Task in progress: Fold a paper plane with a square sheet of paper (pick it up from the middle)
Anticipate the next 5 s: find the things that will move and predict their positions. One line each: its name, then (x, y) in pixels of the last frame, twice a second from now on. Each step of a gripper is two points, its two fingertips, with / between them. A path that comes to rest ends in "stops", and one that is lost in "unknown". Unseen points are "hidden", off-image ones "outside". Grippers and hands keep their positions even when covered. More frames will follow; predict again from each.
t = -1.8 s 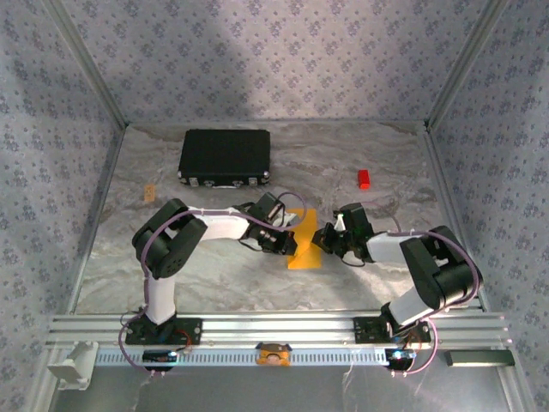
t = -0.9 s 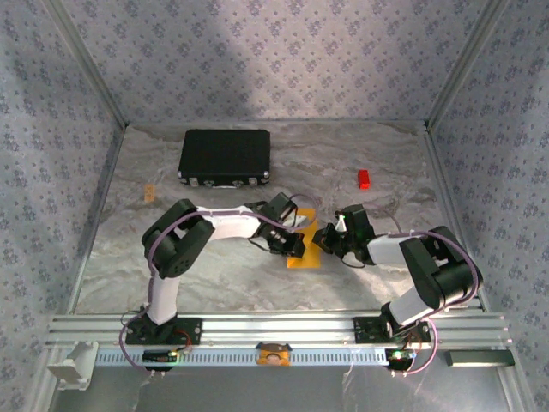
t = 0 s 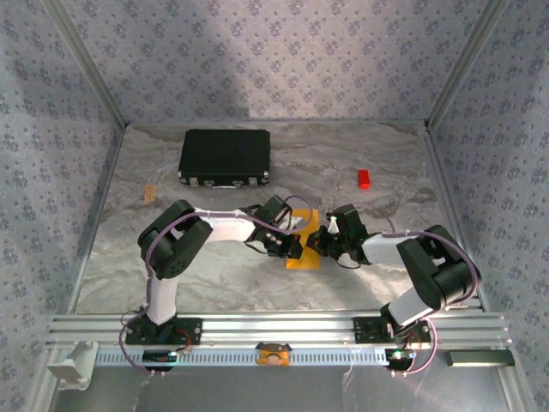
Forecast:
robot's left gripper: (301, 259)/(301, 259) (299, 251)/(300, 251) (294, 257)/(295, 257) (287, 265)/(288, 266) (293, 254)/(294, 254) (292, 259)/(292, 259) (292, 259)/(292, 259) (292, 259)/(292, 259) (292, 259)/(292, 259) (290, 249)/(292, 249) (295, 239)/(297, 239)
robot's right gripper: (306, 244)/(306, 244) (307, 242)/(307, 242) (307, 242)/(307, 242) (307, 242)/(307, 242) (307, 242)/(307, 242) (306, 242)/(307, 243) (303, 248)/(303, 248) (306, 240)/(307, 241) (318, 232)/(318, 232) (316, 232)/(321, 235) (315, 250)/(324, 256)

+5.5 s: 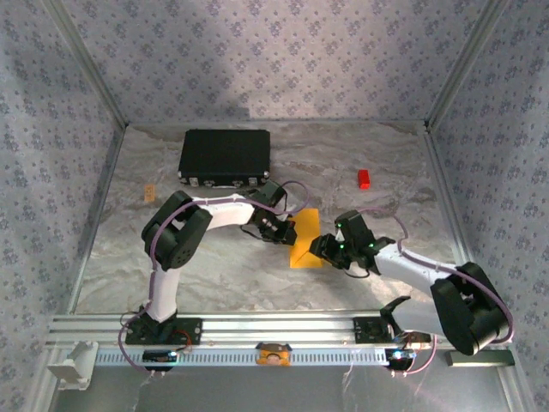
orange paper sheet: (305, 238) (305, 238) (305, 237) (305, 238) (305, 237) (306, 233) (307, 228) (293, 232) (291, 236) stops
robot's left gripper: (294, 246)/(294, 246) (295, 246)/(295, 246) (295, 247)/(295, 247) (295, 247)/(295, 247) (285, 239)/(292, 239) (257, 221)/(267, 222) (211, 219)/(234, 215) (182, 230)/(210, 220) (201, 240)/(224, 233) (231, 242)/(248, 236) (244, 239)/(261, 234)
robot's right gripper: (311, 251)/(321, 257) (306, 244)/(317, 252) (302, 230)/(312, 237) (309, 233)/(313, 236) (314, 231)/(314, 232) (321, 220)/(322, 220) (325, 217)/(325, 216) (277, 233)/(284, 231) (292, 224)/(301, 226) (297, 225)/(298, 226) (294, 239)/(295, 239)

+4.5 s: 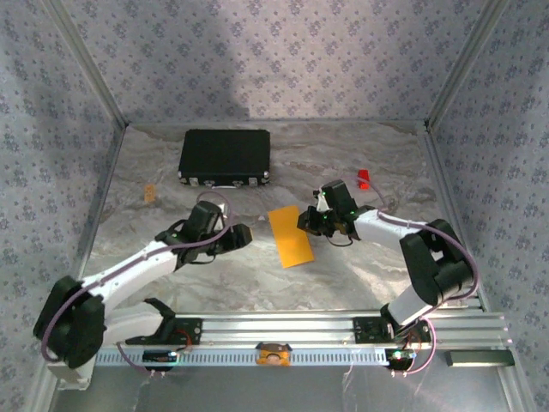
robot's left gripper: (231, 242)/(249, 236) (244, 239)/(261, 234) (245, 241)/(262, 235) (248, 242)/(266, 236) (255, 245)/(271, 239) (264, 241)/(279, 235) (269, 242)/(280, 238) (272, 243)/(281, 239) (276, 244)/(283, 241) (273, 234)/(276, 233) (269, 239)/(275, 236)
robot's right gripper: (297, 225)/(298, 226) (294, 239)/(295, 239) (292, 239)/(293, 239) (291, 236)/(291, 236) (294, 235)/(294, 236) (298, 240)/(298, 240) (298, 240)/(298, 240) (298, 240)/(298, 240) (298, 240)/(298, 240) (296, 234)/(305, 237) (306, 241)/(307, 241)

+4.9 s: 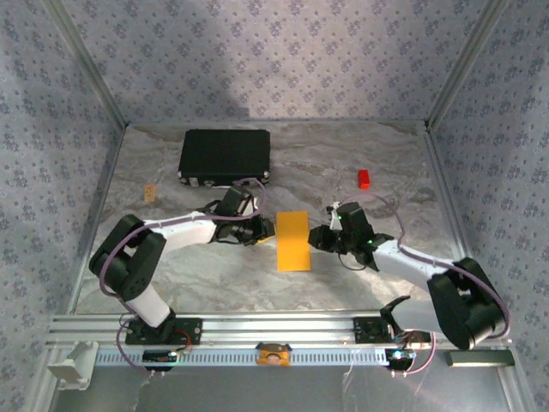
orange paper sheet: (293, 241) (294, 240) (294, 240) (295, 240) (291, 238) (280, 234) stops
robot's left gripper: (270, 237)/(275, 235) (270, 243)/(278, 239) (277, 244)/(284, 240) (281, 243)/(284, 241) (279, 239)/(279, 239) (270, 238)/(270, 238) (270, 238)/(270, 238) (270, 238)/(270, 238) (270, 238)/(270, 238) (265, 241)/(270, 237) (250, 230)/(260, 223)
robot's right gripper: (308, 238)/(310, 238) (302, 242)/(303, 242) (303, 241)/(303, 241) (303, 241)/(303, 241) (296, 237)/(304, 239) (269, 263)/(280, 249) (272, 265)/(279, 251) (274, 259)/(278, 252) (273, 257)/(277, 251) (275, 254)/(275, 253) (277, 251)/(278, 251)

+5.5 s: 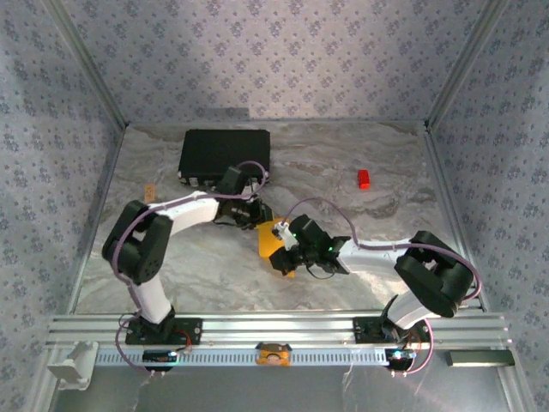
robot's left gripper: (268, 223)/(272, 221) (275, 236)/(278, 235) (276, 236)/(279, 235) (277, 236)/(280, 235) (277, 236)/(280, 235) (277, 236)/(280, 235) (277, 236)/(280, 235) (277, 236)/(280, 235) (277, 236)/(280, 235) (276, 235)/(280, 233) (267, 231)/(271, 229)
robot's right gripper: (270, 261)/(270, 261) (271, 259)/(272, 259) (284, 251)/(284, 251) stops

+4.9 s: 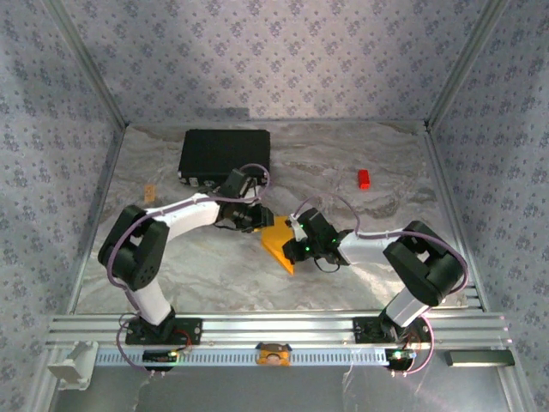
robot's left gripper: (266, 228)/(273, 225) (276, 249)/(276, 249) (278, 246)/(278, 246) (275, 251)/(275, 251) stops
robot's right gripper: (285, 251)/(285, 251) (284, 250)/(285, 250) (284, 250)/(285, 250) (284, 250)/(285, 250) (286, 244)/(296, 242) (279, 258)/(280, 258) (274, 261)/(275, 261) (277, 264)/(278, 264) (282, 266)/(282, 266) (291, 270)/(292, 270) (293, 266)/(293, 266)

